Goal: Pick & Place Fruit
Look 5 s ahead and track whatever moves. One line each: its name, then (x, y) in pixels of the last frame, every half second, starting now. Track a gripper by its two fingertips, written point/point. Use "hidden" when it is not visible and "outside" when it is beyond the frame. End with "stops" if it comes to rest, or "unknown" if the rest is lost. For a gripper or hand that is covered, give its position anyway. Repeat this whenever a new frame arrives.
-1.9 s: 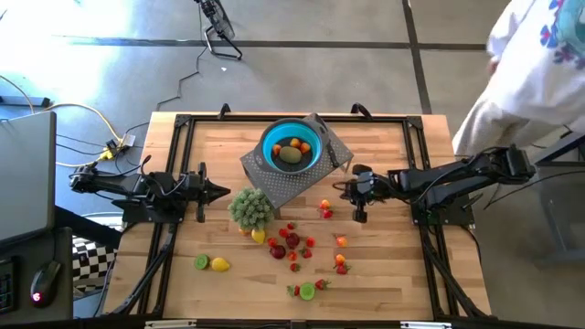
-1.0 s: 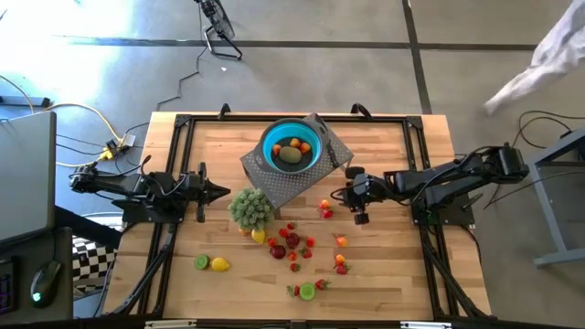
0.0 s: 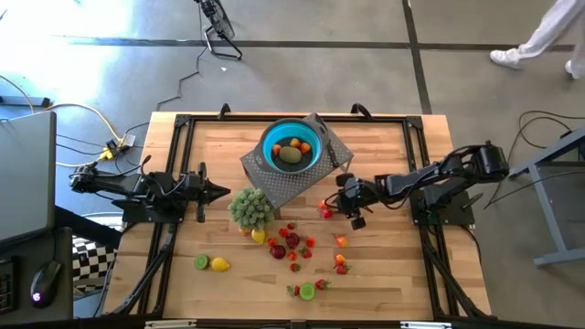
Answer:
red strawberry: (326, 213) (326, 213) (326, 213) (326, 213) (325, 211) (324, 208) (324, 187) (324, 173) (312, 162) (297, 153) (291, 146)
robot's right gripper: (334, 212)/(331, 204) (333, 212)/(331, 204) (333, 210)/(331, 204) (332, 208)/(332, 206) (332, 208)/(332, 207) (330, 206)/(330, 206) (331, 185)/(331, 185) (332, 172)/(332, 172) (323, 164)/(323, 164) (306, 154)/(306, 154) (296, 140)/(296, 140)

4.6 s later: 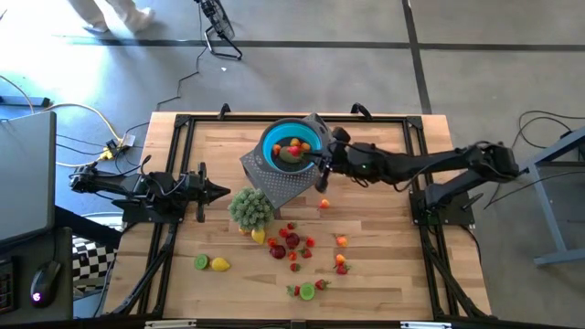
red strawberry: (294, 151) (290, 144) (285, 138) (281, 133) (281, 136) (283, 139) (283, 140) stops
robot's left gripper: (231, 192)/(231, 192) (231, 192)/(231, 192) (231, 192)/(231, 192) (231, 192)/(231, 192) (231, 192)/(231, 192) (231, 192)/(231, 192) (232, 192)/(232, 192) (241, 194)/(241, 194) stops
robot's right gripper: (303, 152)/(303, 152) (295, 137)/(295, 137) (291, 135)/(291, 135) (291, 135)/(291, 135) (290, 136)/(290, 136) (293, 139)/(293, 139) (293, 139)/(293, 139) (293, 139)/(293, 139) (292, 140)/(292, 140) (291, 142)/(293, 136) (296, 148)/(297, 145)

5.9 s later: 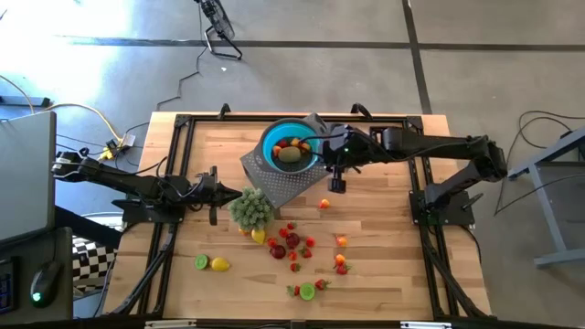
robot's left gripper: (243, 194)/(243, 194) (243, 194)/(243, 194) (243, 193)/(243, 193) (243, 193)/(243, 193) (243, 193)/(243, 193) (243, 193)/(243, 193) (245, 194)/(245, 194) (260, 214)/(260, 214) (237, 220)/(237, 220) (218, 230)/(218, 230) (202, 244)/(202, 244)
robot's right gripper: (316, 163)/(316, 163) (334, 155)/(334, 155) (333, 162)/(333, 162) (336, 165)/(336, 165) (347, 158)/(347, 158) (351, 165)/(351, 165) stops

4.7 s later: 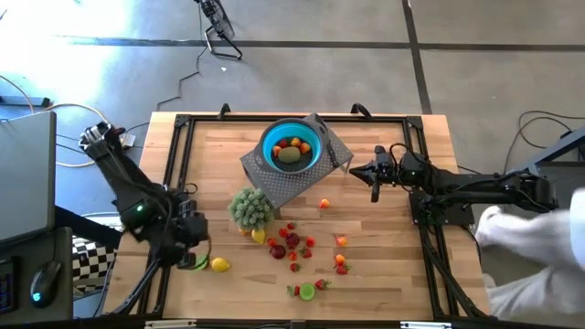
robot's left gripper: (210, 238)/(210, 238) (197, 246)/(197, 246) (195, 246)/(195, 246) (194, 242)/(195, 251) (194, 240)/(195, 260) (196, 241)/(198, 261) (198, 246)/(200, 266) (201, 247)/(203, 267) (202, 249)/(205, 269) stops

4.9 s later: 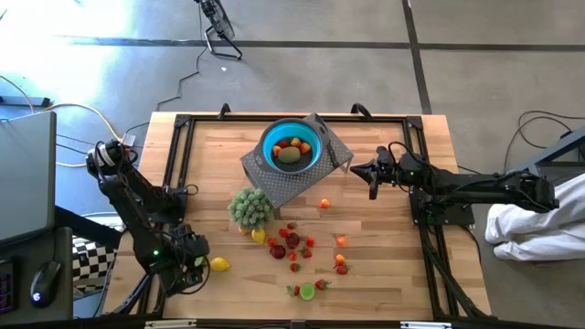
robot's left gripper: (204, 246)/(208, 265) (206, 249)/(209, 268) (205, 249)/(208, 269) (204, 249)/(209, 268) (201, 251)/(211, 267) (194, 255)/(205, 270) stops

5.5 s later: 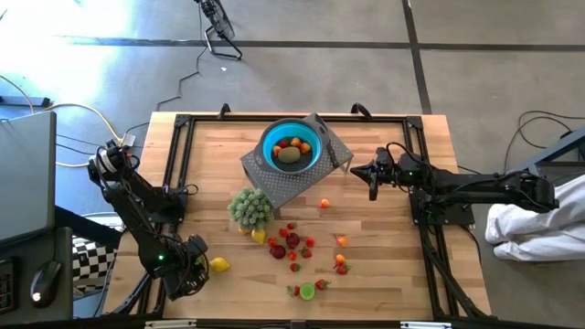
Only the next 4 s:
kiwi half: (200, 261) (200, 255) (211, 242) (230, 223) (255, 195) (265, 156) (281, 135) (291, 134) (292, 134)
robot's left gripper: (196, 258)/(203, 268) (195, 251)/(202, 262) (212, 237)/(217, 248) (237, 220)/(242, 231) (259, 187)/(264, 199) (264, 148)/(271, 160) (281, 125)/(289, 136) (289, 128)/(298, 138) (289, 130)/(299, 139)

